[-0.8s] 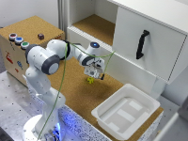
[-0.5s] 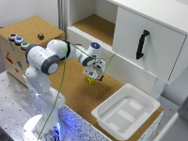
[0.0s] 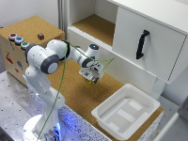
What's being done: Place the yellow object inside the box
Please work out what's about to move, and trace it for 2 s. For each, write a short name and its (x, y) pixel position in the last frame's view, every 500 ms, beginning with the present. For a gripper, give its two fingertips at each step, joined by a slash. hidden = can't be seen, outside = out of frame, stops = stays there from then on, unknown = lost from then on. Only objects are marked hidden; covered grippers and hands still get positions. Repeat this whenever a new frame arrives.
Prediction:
small yellow toy: (90, 80) (90, 80) (91, 79) (94, 78) (107, 75)
gripper: (95, 78)/(87, 73) (94, 78)/(87, 74) (92, 77)/(89, 75) (95, 74)/(92, 72) (108, 73)/(106, 71)

